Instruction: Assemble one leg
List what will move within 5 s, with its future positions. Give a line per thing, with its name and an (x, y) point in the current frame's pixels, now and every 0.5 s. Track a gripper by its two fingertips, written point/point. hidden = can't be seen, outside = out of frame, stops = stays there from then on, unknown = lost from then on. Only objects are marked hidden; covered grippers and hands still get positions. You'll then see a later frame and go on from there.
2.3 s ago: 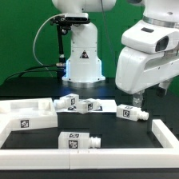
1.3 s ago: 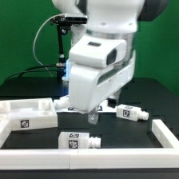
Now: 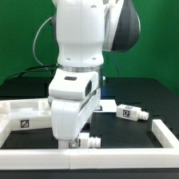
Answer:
white table leg with tags: (79, 142) (62, 140) (48, 139) stops
white square tabletop: (25, 114) (25, 114) (25, 114) (25, 114) (25, 114) (25, 114) (25, 114) (25, 114) (25, 114) (25, 114) (29, 113)
gripper: (75, 146)/(84, 131) (73, 143)/(77, 135) (44, 141)/(49, 135) (42, 141)/(48, 133) (29, 109)/(47, 101) (27, 110)/(45, 102) outside/(22, 87) outside/(10, 93) outside/(4, 101) outside/(12, 116) outside/(4, 117)

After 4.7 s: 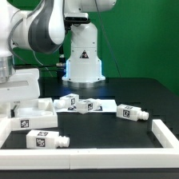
white square tabletop: (25, 114) (32, 112) (45, 100) (84, 103) (102, 118) (109, 126) (126, 134) (127, 136) stops
gripper: outside/(10, 116) outside/(0, 116) (8, 106)/(10, 106) (45, 99)/(47, 99) (66, 114)/(68, 114) (71, 122)/(73, 122) (86, 132)/(89, 132) (89, 139)/(91, 139) (85, 140)/(94, 140) (67, 107)/(95, 108) (68, 106)/(92, 111)

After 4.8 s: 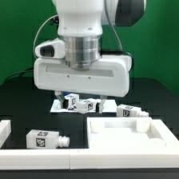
white table leg with tags: (88, 105) (88, 105) (88, 105) (88, 105) (88, 105) (88, 105) (88, 106) (91, 104) (103, 94) (115, 84) (126, 77)
gripper: (67, 108)/(95, 111) (72, 93)/(91, 98) (71, 90)/(89, 95) (75, 86)/(91, 93) (79, 94)/(93, 101) (79, 95)/(94, 102) (80, 100)/(95, 108) (84, 102)/(91, 105) (93, 80)/(101, 82) (99, 80)/(108, 81) (121, 72)/(133, 71)

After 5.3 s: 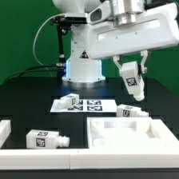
white table leg with tags: (133, 80) (157, 94) (153, 103) (161, 108) (163, 116) (160, 123) (159, 126) (157, 126) stops
gripper: (127, 74)/(139, 73) (150, 88)/(164, 87) (144, 95)/(159, 95) (151, 97)/(166, 97) (154, 108)/(168, 108) (152, 116)/(166, 116) (150, 119)/(166, 119) (143, 112)/(174, 113) (139, 101)/(172, 102) (137, 102)/(171, 103) (142, 115)/(174, 115)

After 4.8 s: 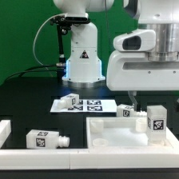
gripper: (141, 111)/(174, 111) (148, 116)/(167, 116) (152, 116)/(167, 118) (153, 116)/(167, 118) (153, 116)/(167, 118) (157, 116)/(167, 119) (157, 116)/(165, 120) (143, 114)/(175, 117) (141, 118)/(175, 119) (150, 118)/(165, 119) (153, 119)/(164, 122)

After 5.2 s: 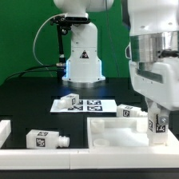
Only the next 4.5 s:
gripper: (156, 119)/(162, 122) (154, 117)/(167, 124) (146, 116)/(176, 121) (140, 119)/(174, 120) (150, 119)/(164, 120) (154, 118)/(162, 122) (161, 119)/(165, 125) (150, 116)/(177, 122) (146, 118)/(175, 122) (153, 118)/(166, 122)

